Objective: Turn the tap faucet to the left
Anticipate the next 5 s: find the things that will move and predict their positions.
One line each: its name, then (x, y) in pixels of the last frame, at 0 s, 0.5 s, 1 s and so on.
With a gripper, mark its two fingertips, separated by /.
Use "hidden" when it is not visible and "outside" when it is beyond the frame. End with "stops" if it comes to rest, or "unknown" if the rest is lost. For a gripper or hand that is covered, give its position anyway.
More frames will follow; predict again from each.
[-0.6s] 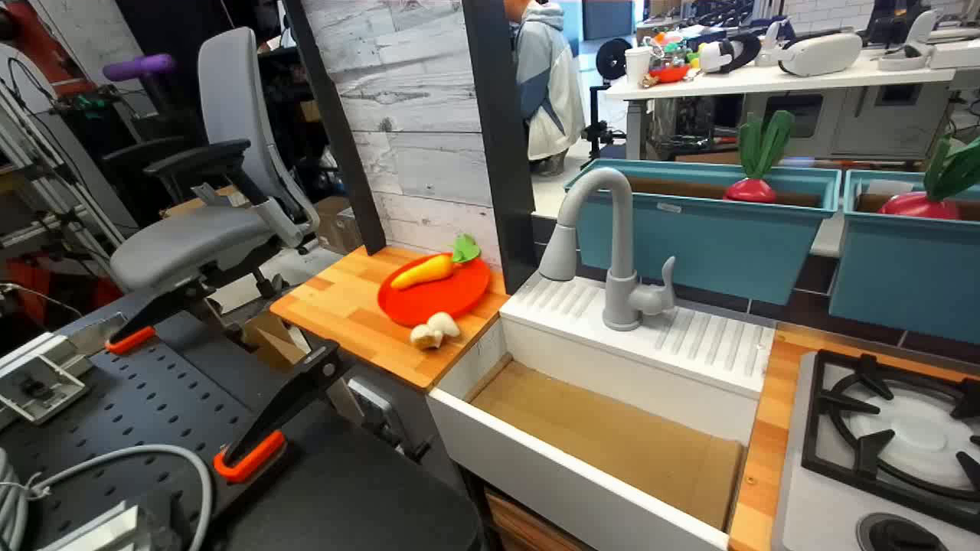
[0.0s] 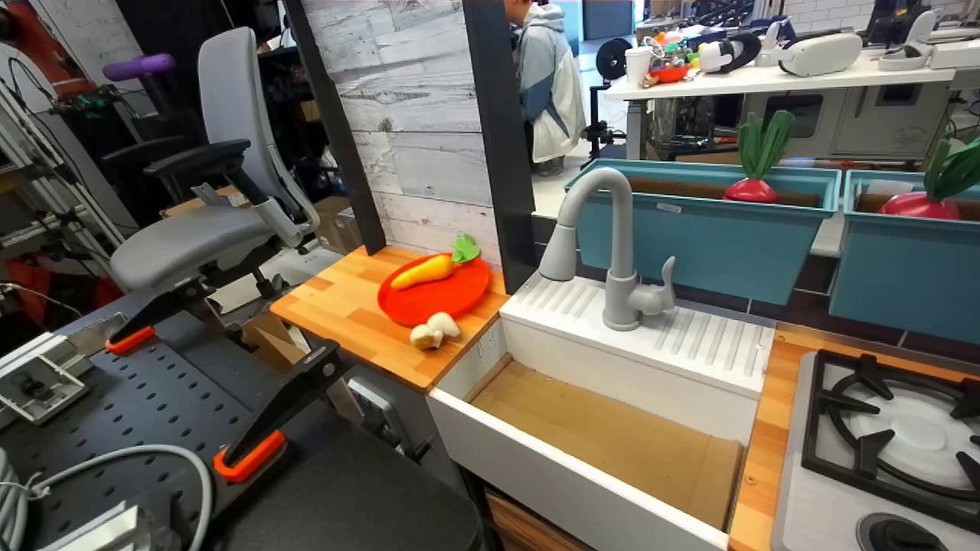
black robot gripper: outside outside outside (395, 42)/(470, 85) (481, 125)/(553, 167) (505, 184)/(572, 227) (519, 208)/(577, 246) (542, 221)/(579, 245) (555, 223)/(578, 240) (551, 211)/(572, 228) (548, 198)/(565, 216)

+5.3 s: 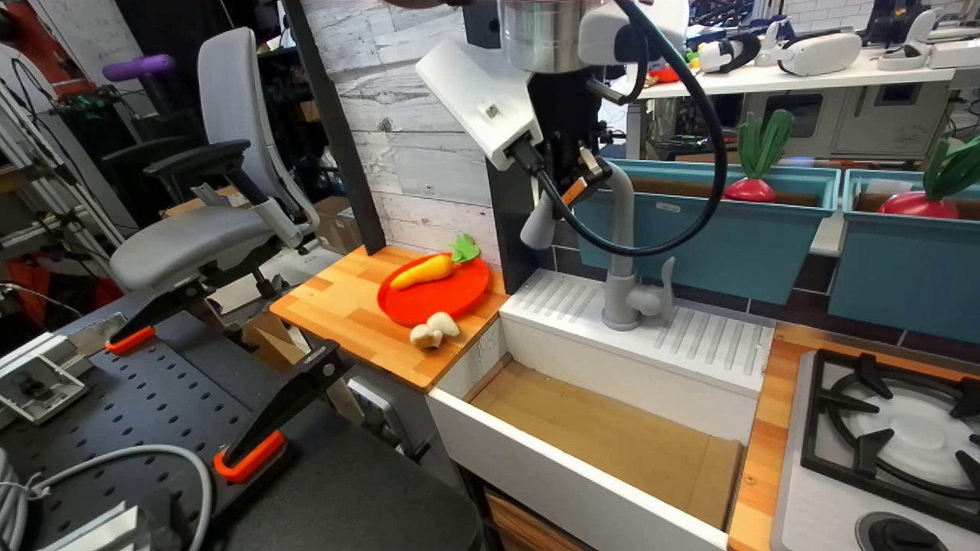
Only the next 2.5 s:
black robot gripper: (547, 191)/(562, 210) (545, 188)/(561, 207) (541, 178)/(561, 199) (535, 155)/(561, 185) (529, 132)/(562, 171) (525, 119)/(562, 164)

